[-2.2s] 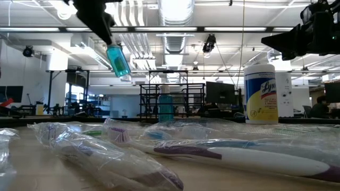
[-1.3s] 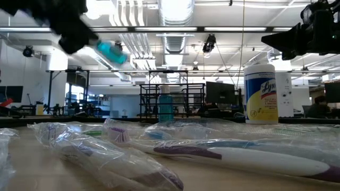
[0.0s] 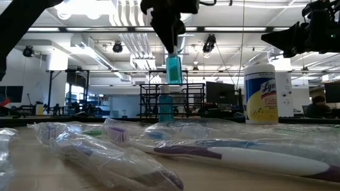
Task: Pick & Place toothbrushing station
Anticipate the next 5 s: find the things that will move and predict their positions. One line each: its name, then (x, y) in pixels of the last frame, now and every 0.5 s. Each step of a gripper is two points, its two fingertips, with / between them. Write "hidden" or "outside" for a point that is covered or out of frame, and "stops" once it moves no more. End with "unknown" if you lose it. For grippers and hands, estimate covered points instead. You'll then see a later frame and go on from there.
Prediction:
teal mouthwash bottle: (174, 66) (179, 68) (178, 72) (179, 74) (178, 79) (177, 88) (180, 93) (180, 97) (181, 98) (181, 103) (182, 103)
robot's left gripper: (167, 51)/(165, 50) (171, 53)/(169, 52) (168, 61)/(166, 60) (169, 60)/(167, 59) (169, 60)/(167, 59) (167, 74)/(165, 74) (172, 74)/(170, 74) (172, 80)/(169, 80) (172, 80)/(170, 80) (172, 87)/(169, 87) (172, 87)/(169, 87)

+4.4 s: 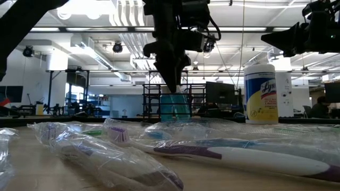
robot's left gripper: (172, 87)/(169, 87) (172, 87)/(169, 87) (173, 87)/(168, 87) (176, 84)/(171, 84) (168, 63)/(164, 61) (142, 18)/(141, 15) (98, 37)/(98, 37) (87, 57)/(87, 57) (85, 57)/(85, 57) stops
robot's right gripper: (261, 38)/(261, 38) (261, 38)/(261, 38) (261, 40)/(261, 40) (261, 40)/(261, 40) (261, 40)/(261, 40) (261, 40)/(261, 41) (261, 36)/(261, 36) (258, 44)/(258, 44) (252, 73)/(252, 73) (249, 83)/(248, 83) (255, 117)/(247, 118)

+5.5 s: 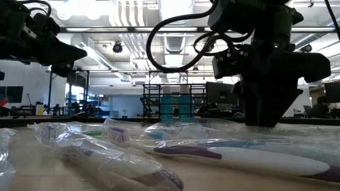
wrapped green and white toothbrush: (291, 133) (292, 132) (255, 91) (220, 39) (200, 44) (194, 63) (195, 71) (195, 77) (195, 83) (195, 87) (195, 87)
robot's left gripper: (83, 57)/(82, 57) (83, 58)/(83, 58) (83, 58)/(83, 58) (83, 61)/(83, 61) (84, 66)/(84, 65) (84, 67)/(84, 66) (84, 67)/(84, 66) (84, 67)/(84, 67) (84, 67)/(84, 67) (84, 67)/(84, 67) (86, 65)/(86, 65)
robot's right gripper: (263, 143)/(252, 140) (260, 143)/(257, 143) (224, 80)/(223, 81) outside (196, 26)/(196, 26) (188, 48)/(189, 49) (188, 56)/(188, 56) (187, 67)/(188, 67) (187, 74)/(187, 74) (185, 69)/(186, 72) (194, 49)/(195, 53)

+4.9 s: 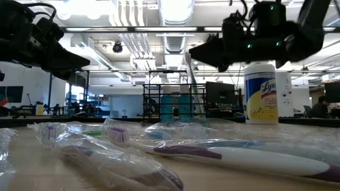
wrapped green and white toothbrush: (97, 133) (97, 133) (97, 133) (97, 133) (97, 133) (97, 133) (98, 130) (139, 56) (162, 26) (166, 34) (167, 28)
robot's left gripper: (86, 65)/(86, 65) (85, 72)/(85, 72) (77, 90)/(77, 90) (64, 93)/(56, 88) (67, 113)/(45, 112) (72, 125)/(48, 129) (60, 121)/(59, 122) (102, 57)/(101, 57) (123, 26)/(123, 26) (130, 23)/(130, 23) (131, 16)/(130, 16)
robot's right gripper: (188, 52)/(190, 56) (225, 28)/(225, 28) (234, 50)/(234, 50) (233, 49)/(233, 49) (233, 49)/(233, 49) (233, 49)/(233, 49) (232, 46)/(232, 46) (213, 23)/(212, 25) (186, 4)/(182, 23) (170, 27)/(170, 44) (165, 28)/(165, 38)

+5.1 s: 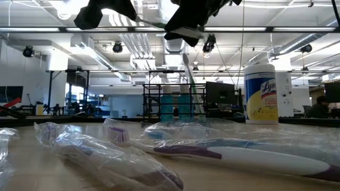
wrapped green and white toothbrush: (167, 27) (165, 25) (169, 19) (170, 20) (171, 20) (171, 20) (166, 19) (153, 14) (139, 10) (133, 33) (146, 52)
robot's left gripper: (131, 16)/(131, 16) (130, 2)/(128, 7) outside (99, 7)/(99, 5) (124, 5)/outside outside (162, 5)/outside outside outside (128, 23)/(128, 22) (147, 41)/(147, 41)
robot's right gripper: (165, 29)/(165, 37) (165, 34)/(165, 34) (169, 27)/(168, 28) (162, 23)/(162, 24) (161, 19)/(161, 20) (161, 20)/(161, 21) (161, 21)/(161, 21) (162, 20)/(162, 22) (177, 17)/(177, 22) (216, 27)/(216, 28) (232, 39)/(232, 39)

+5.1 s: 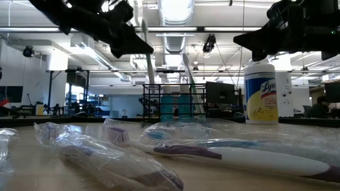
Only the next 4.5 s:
wrapped green and white toothbrush: (149, 56) (151, 66) (153, 76) (155, 85) stops
robot's left gripper: (149, 46)/(149, 45) (156, 67)/(156, 66) (159, 78)/(159, 77) (157, 74)/(159, 70) (133, 49)/(132, 42) (97, 42)/(96, 39) (86, 55)/(85, 55) (82, 54)/(82, 54) (83, 58)/(83, 58) (84, 66)/(84, 66)
robot's right gripper: (233, 40)/(233, 40) (232, 38)/(232, 38) (232, 39)/(232, 39) (232, 40)/(232, 40) (232, 40)/(232, 40) (232, 40)/(232, 40) (232, 40)/(232, 40) (232, 40)/(232, 40) (232, 48)/(232, 48) (273, 64)/(273, 64)

